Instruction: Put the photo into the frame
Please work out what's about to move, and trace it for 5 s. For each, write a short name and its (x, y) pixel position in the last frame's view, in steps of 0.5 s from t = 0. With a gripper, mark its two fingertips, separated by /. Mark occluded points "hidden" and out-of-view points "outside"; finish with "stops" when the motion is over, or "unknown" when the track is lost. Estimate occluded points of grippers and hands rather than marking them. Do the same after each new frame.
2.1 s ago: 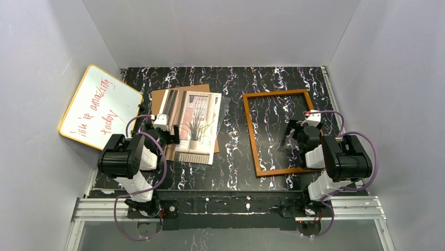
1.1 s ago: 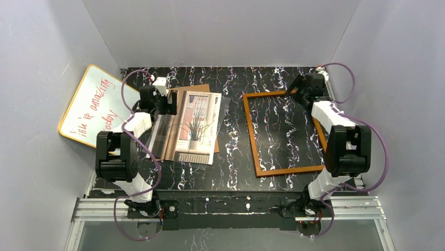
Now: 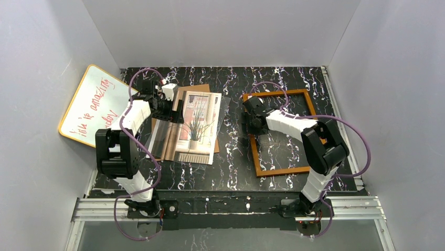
wooden picture frame: (284, 130) (280, 128) (256, 119) (226, 109) (229, 107) (238, 106) (248, 105) (254, 107) (256, 109) (252, 118) (252, 124)
left gripper: (181, 101)/(181, 122) (184, 101)/(183, 122) (183, 95)/(184, 118) (186, 89)/(188, 112) (201, 80)/(203, 102) (222, 72)/(221, 94) (231, 73)/(228, 94) (226, 85)/(221, 105) (221, 99)/(212, 118) (223, 108)/(214, 126) (225, 112)/(214, 129)
right gripper: (244, 122)/(252, 133) (243, 129)/(252, 132) (226, 113)/(234, 115) (206, 92)/(211, 96) (216, 85)/(222, 91) (232, 80)/(240, 87) (248, 82)/(258, 88) (263, 94)/(274, 96) (277, 107)/(286, 109) (280, 125)/(290, 126) (281, 134)/(292, 135)

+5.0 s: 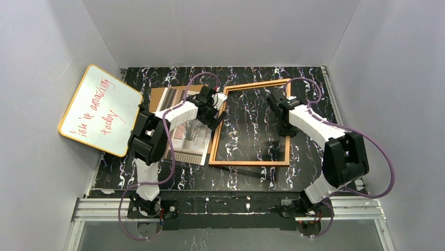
wooden picture frame: (252, 123) (252, 125) (254, 126) (257, 128) (263, 127) stops
clear plastic sheet: (186, 126) (184, 126) (184, 126) (184, 126) (184, 126) (184, 126) (184, 126) (184, 126) (183, 126) (183, 126) (200, 123)
left gripper: (225, 112)/(214, 129) (225, 113)/(214, 130) (226, 115)/(215, 131) (229, 116)/(217, 132) (230, 110)/(219, 126) (201, 86)/(196, 105) (178, 101)/(173, 120) (179, 103)/(173, 123) (180, 104)/(173, 122) (180, 104)/(174, 122) (187, 100)/(179, 118)
right gripper: (281, 134)/(292, 135) (281, 139)/(293, 140) (282, 140)/(293, 141) (282, 139)/(294, 141) (263, 119)/(281, 125) (237, 99)/(250, 109) (209, 114)/(220, 119) (207, 113)/(218, 118) (206, 110)/(216, 115) (204, 107)/(213, 112) (220, 105)/(227, 109)

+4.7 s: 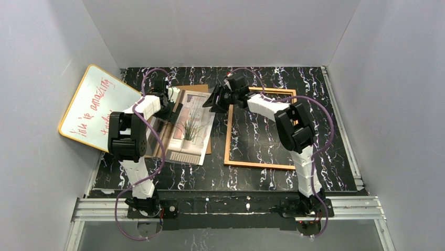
wooden picture frame: (264, 127) (264, 127) (264, 127) (264, 127) (264, 127) (264, 127) (264, 127) (260, 128) (253, 130) stops
clear plastic sheet: (183, 125) (215, 121) (246, 117) (248, 123) (250, 129) (250, 130) (250, 132) (250, 133) (250, 133) (250, 129) (250, 127)
left gripper: (181, 105)/(174, 122) (192, 97)/(183, 114) (203, 89)/(193, 106) (222, 93)/(213, 110) (241, 96)/(232, 114) (240, 96)/(231, 113) (240, 95)/(230, 112) (239, 96)/(228, 111) (235, 96)/(224, 111) (223, 100)/(214, 116) (214, 109)/(205, 125)
right gripper: (203, 106)/(211, 111) (235, 104)/(241, 107) (265, 102)/(269, 104) (275, 109)/(279, 111) (285, 117)/(288, 118) (284, 120)/(287, 121) (282, 122)/(286, 123) (281, 123)/(283, 125) (276, 122)/(279, 124) (275, 117)/(278, 119) (273, 115)/(277, 118)

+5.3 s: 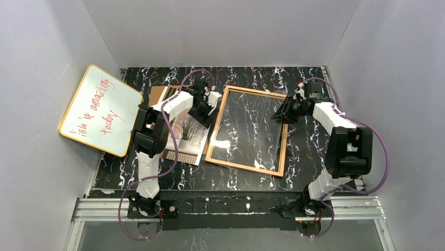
clear plastic sheet: (250, 128) (248, 133) (247, 137) (247, 135) (247, 131) (247, 131) (245, 133) (245, 133) (246, 132) stops
right gripper: (271, 117)/(276, 122) (267, 125)/(280, 134) (265, 130)/(277, 142) (265, 124)/(276, 135) (266, 116)/(276, 125) (264, 118)/(278, 130) (267, 126)/(282, 137) (260, 145)/(273, 155) (259, 142)/(269, 150) (259, 139)/(265, 145) (261, 140)/(265, 143)

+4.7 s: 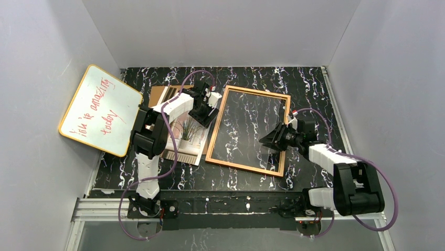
right gripper: (259, 141)/(264, 146) (262, 139)/(265, 142) (265, 139)/(267, 141) (267, 139)/(269, 141) (267, 139)/(269, 140) (268, 140)/(269, 142) (268, 142)/(269, 144) (268, 143)/(269, 145) (269, 140)/(271, 141) (270, 139)/(271, 140) (268, 134)/(269, 135)

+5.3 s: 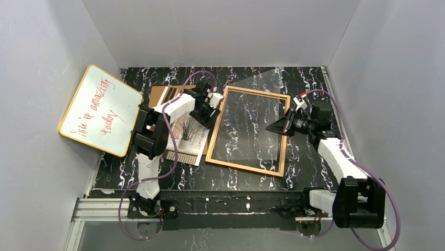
clear plastic sheet: (249, 119) (249, 119) (249, 119) (249, 119) (249, 121) (250, 124) stops
right gripper: (266, 128)/(267, 130) (265, 126)/(266, 129) (264, 125)/(266, 127) (264, 125)/(266, 127) (264, 128)/(266, 130) (265, 131)/(266, 134) (266, 134)/(267, 136) stops

